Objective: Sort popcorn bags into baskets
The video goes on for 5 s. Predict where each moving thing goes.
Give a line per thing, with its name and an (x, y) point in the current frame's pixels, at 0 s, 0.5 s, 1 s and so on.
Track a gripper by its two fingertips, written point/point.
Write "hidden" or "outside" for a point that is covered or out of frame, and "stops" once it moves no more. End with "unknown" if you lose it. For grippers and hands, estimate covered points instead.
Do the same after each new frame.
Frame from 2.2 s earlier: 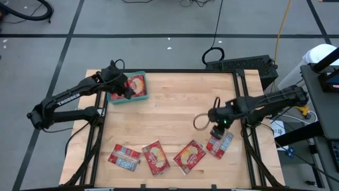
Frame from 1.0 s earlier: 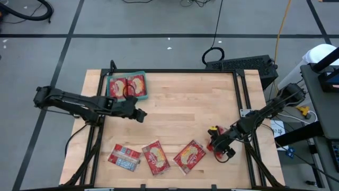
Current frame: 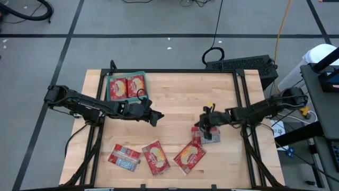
red popcorn bag: (206, 135) (206, 135) (205, 135) (204, 135) (204, 134) (203, 134) (203, 134) (200, 134) (191, 133) (188, 132) (187, 131)
robot's left gripper: (162, 114)/(164, 116) (161, 110)/(165, 113) (166, 115)/(170, 118) (169, 117)/(171, 120) (170, 122)/(174, 126) (178, 125)/(181, 130) (176, 126)/(179, 131) (176, 127)/(178, 131) (176, 126)/(179, 131) (175, 119)/(181, 125) (182, 108)/(185, 117)
robot's right gripper: (194, 125)/(194, 125) (194, 130)/(194, 128) (191, 136)/(191, 129) (189, 130)/(189, 130) (197, 126)/(197, 126) (214, 134)/(216, 130) (215, 136)/(221, 133) (212, 137)/(216, 136) (203, 132)/(203, 132) (199, 131)/(199, 131) (198, 129)/(198, 129)

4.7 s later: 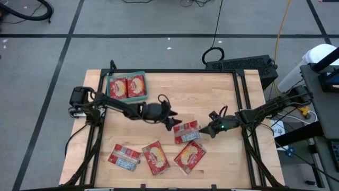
red popcorn bag: (187, 132) (186, 131) (186, 131) (184, 126) (181, 103) (182, 93) (184, 98) (183, 105) (180, 97) (185, 77) (183, 76)
robot's left gripper: (178, 114)/(182, 121) (187, 112)/(188, 120) (192, 119)/(191, 124) (191, 120)/(191, 121) (184, 99)/(184, 100) (185, 97)/(185, 98) (185, 101)/(185, 102) (186, 111)/(186, 112) (183, 105)/(183, 111) (169, 96)/(173, 101) (164, 82)/(166, 82)
robot's right gripper: (199, 131)/(199, 131) (198, 129)/(198, 129) (198, 128)/(198, 128) (196, 121)/(196, 121) (200, 98)/(199, 100) (198, 96)/(196, 102) (196, 95)/(193, 102) (185, 100)/(183, 107) (182, 97)/(182, 98) (188, 80)/(187, 81) (187, 82)/(187, 82)

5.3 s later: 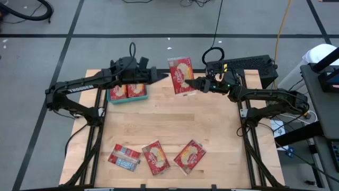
red popcorn bag: (182, 76) (183, 73) (184, 71) (184, 70) (166, 66) (136, 66) (125, 75) (118, 82) (118, 85) (117, 88) (117, 88)
robot's left gripper: (166, 76)/(168, 75) (170, 74)/(174, 73) (177, 73)/(178, 73) (175, 71)/(176, 71) (159, 66)/(159, 66) (130, 66)/(130, 66) (116, 74)/(116, 74) (115, 81)/(116, 81) (115, 86)/(116, 86) (109, 88)/(110, 88) (104, 87)/(110, 87)
robot's right gripper: (185, 80)/(185, 80) (186, 78)/(186, 78) (186, 76)/(186, 76) (186, 75)/(186, 75) (186, 74)/(187, 74) (188, 72)/(188, 72) (190, 71)/(191, 70) (190, 76)/(190, 76) stops

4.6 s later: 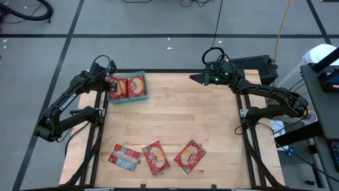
robot's left gripper: (108, 88)/(109, 88) (106, 87)/(111, 88) (113, 92)/(114, 93) (113, 90)/(114, 90) (117, 93)/(118, 93) (115, 93)/(116, 93) (127, 84)/(128, 84) (140, 103)/(140, 104) (142, 118)/(143, 120) (144, 133)/(145, 141) (142, 153)/(144, 161)
robot's right gripper: (190, 76)/(190, 76) (190, 76)/(190, 76) (190, 76)/(190, 76) (190, 77)/(190, 76) (190, 77)/(190, 77) (190, 78)/(190, 77) (186, 84)/(187, 85) (185, 106)/(187, 107) (192, 132)/(196, 133) (194, 138)/(198, 137) (194, 138)/(196, 135)

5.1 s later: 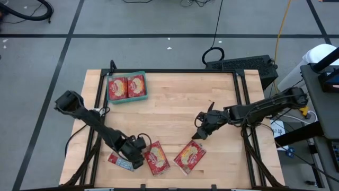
red popcorn bag: (156, 158) (159, 158) (161, 155) (163, 153) (164, 143) (164, 123) (166, 113) (167, 109) (168, 104) (168, 101) (168, 100)
robot's left gripper: (142, 152)/(144, 160) (151, 142)/(156, 147) (152, 148)/(158, 149) (162, 147)/(163, 147) (162, 134)/(162, 134) (161, 112)/(161, 112) (162, 103)/(162, 103) (163, 93)/(163, 93) (162, 91)/(163, 92) (159, 99)/(161, 100) (165, 98)/(166, 99)
robot's right gripper: (192, 138)/(194, 135) (179, 138)/(182, 137) (175, 142)/(178, 141) (175, 142)/(178, 140) (178, 132)/(180, 130) (178, 119)/(180, 116) (175, 112)/(177, 107) (172, 106)/(172, 105) (172, 105)/(172, 105) (172, 103)/(172, 103) (172, 101)/(172, 101)

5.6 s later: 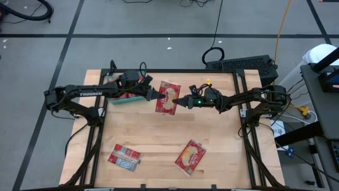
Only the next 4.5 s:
red popcorn bag: (168, 98) (156, 93) (144, 87) (132, 82) (134, 81) (136, 82) (136, 83) stops
robot's left gripper: (165, 95)/(165, 95) (158, 80)/(158, 80) (142, 75)/(142, 75) (131, 79)/(132, 79) (134, 79)/(134, 79) (134, 81)/(136, 80) (126, 83)/(132, 82) (128, 77)/(132, 77) (132, 82)/(133, 82) (133, 80)/(134, 81)
robot's right gripper: (172, 102)/(172, 101) (175, 94)/(175, 94) (180, 94)/(180, 94) (183, 93)/(183, 93) (184, 94)/(183, 94) (184, 94)/(183, 94) (184, 94)/(183, 94) (182, 94)/(182, 95) (184, 100)/(184, 100) (186, 110)/(186, 109)

